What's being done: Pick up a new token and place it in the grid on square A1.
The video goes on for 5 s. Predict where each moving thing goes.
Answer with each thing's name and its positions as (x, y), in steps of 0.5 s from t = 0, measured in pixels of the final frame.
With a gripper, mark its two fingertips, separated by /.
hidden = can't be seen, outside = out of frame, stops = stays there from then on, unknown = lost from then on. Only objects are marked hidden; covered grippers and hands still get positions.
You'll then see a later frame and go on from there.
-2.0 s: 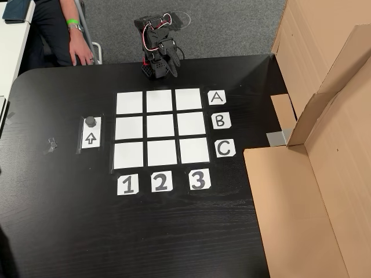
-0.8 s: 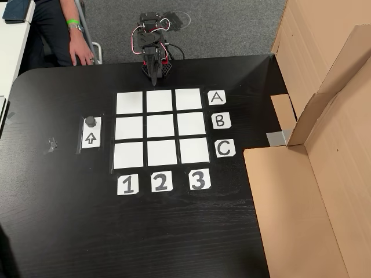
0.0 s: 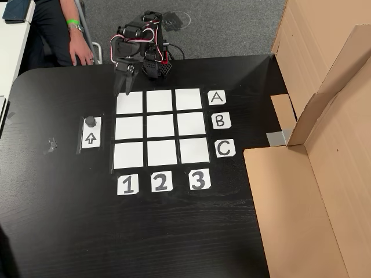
black robot gripper: (115, 96)/(127, 95) (102, 107)/(104, 108) (94, 114)/(95, 116) (87, 114)/(86, 117) (84, 116)/(81, 119) (89, 118)/(83, 123) (93, 120)/(84, 127) stops

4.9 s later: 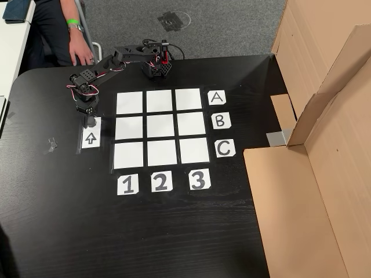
dark grey cylindrical token: (92, 122) (92, 120) (92, 119) (101, 116) (115, 109) (131, 93) (132, 86) (131, 90) (131, 94) (131, 97) (130, 98)
black robot gripper: (94, 120)/(85, 129) (94, 119)/(88, 125) (94, 119)/(88, 125) (103, 116)/(98, 122) (117, 109)/(113, 115) (132, 93)/(129, 98) (132, 86)/(130, 92) (132, 90)/(129, 96) (132, 94)/(129, 100) (132, 97)/(129, 103) (131, 98)/(128, 104)

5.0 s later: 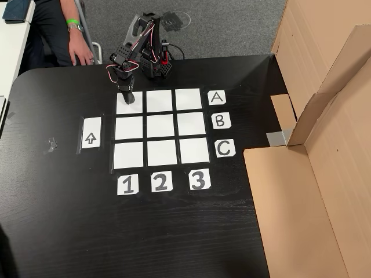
black robot gripper: (131, 98)/(128, 104) (130, 98)/(126, 105) (129, 98)/(126, 105) (129, 98)/(125, 108) (129, 98)/(124, 109) (130, 96)/(127, 107) (130, 89)/(126, 99) (135, 87)/(135, 95) (137, 86)/(141, 89) (140, 78)/(146, 82) (132, 71)/(139, 79)

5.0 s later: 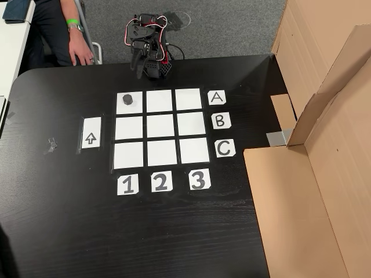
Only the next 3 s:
black robot gripper: (132, 71)/(139, 79) (122, 72)/(130, 80) stops

